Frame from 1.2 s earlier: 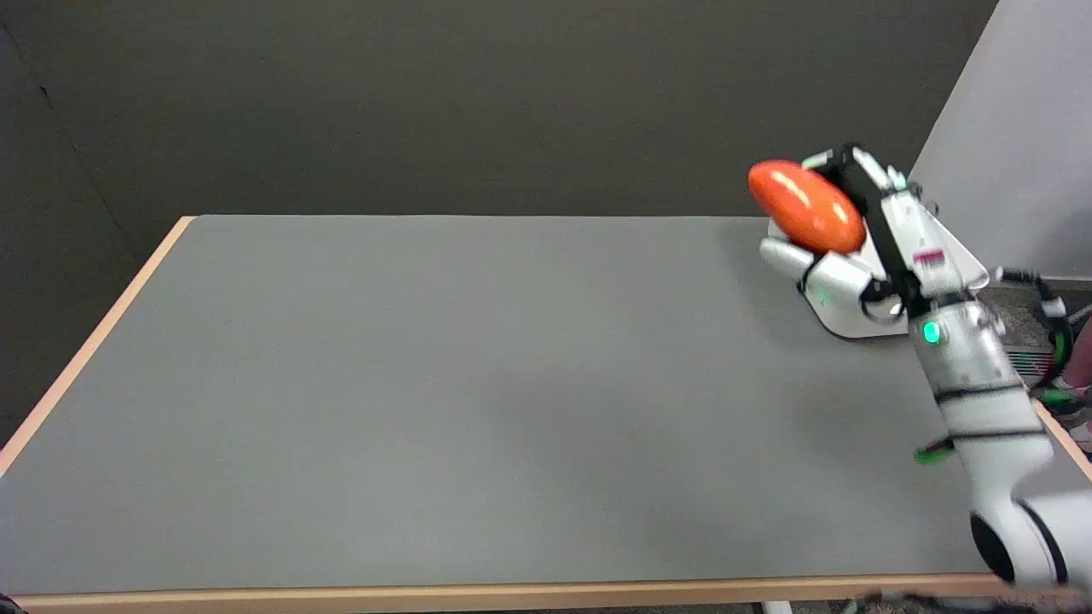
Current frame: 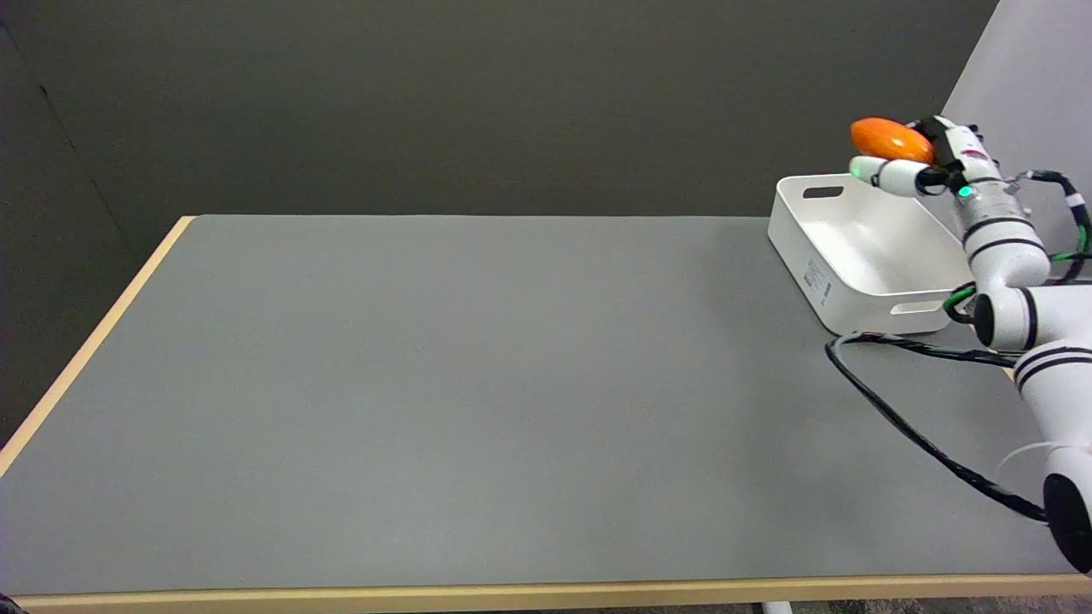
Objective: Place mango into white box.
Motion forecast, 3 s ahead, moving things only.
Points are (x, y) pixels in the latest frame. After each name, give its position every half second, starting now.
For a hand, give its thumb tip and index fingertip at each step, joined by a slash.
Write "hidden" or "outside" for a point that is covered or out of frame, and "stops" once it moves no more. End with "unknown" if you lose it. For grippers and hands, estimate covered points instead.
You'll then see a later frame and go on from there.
orange mango: (892, 142) (881, 193) (887, 233) (898, 270) (906, 300) stops
five-fingered robot hand: (855, 167)/(904, 128) (849, 217)/(893, 183) (848, 217)/(894, 178) (848, 206)/(898, 157) (840, 206)/(889, 151) (801, 256)/(831, 209) (762, 306)/(773, 267)

